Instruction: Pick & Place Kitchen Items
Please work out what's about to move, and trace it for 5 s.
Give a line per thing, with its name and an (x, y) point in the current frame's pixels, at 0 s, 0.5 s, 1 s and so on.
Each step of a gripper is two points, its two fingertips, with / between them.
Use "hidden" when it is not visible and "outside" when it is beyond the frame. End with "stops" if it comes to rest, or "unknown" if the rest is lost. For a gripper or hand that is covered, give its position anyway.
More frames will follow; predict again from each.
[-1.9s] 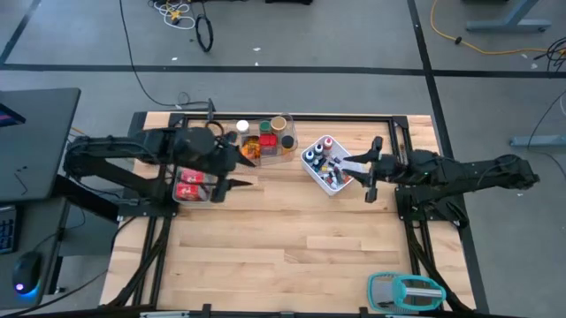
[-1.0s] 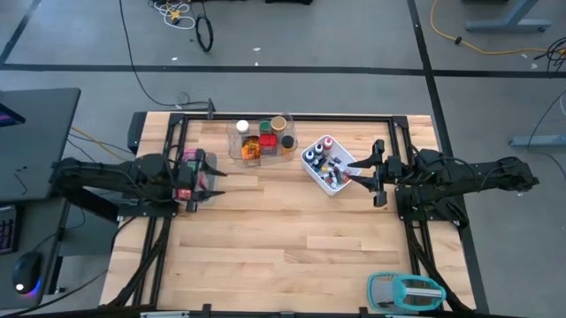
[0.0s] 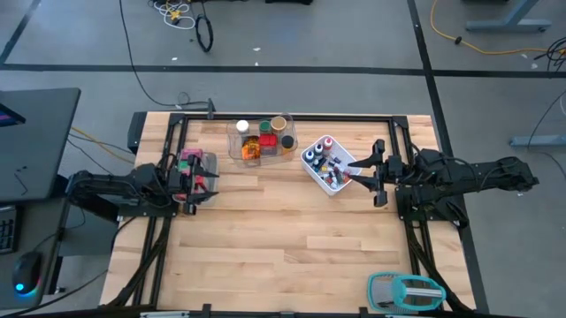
robot's right gripper: (348, 175)/(348, 164) (351, 177)/(351, 167) (358, 181)/(358, 171) (356, 184)/(356, 175) stops

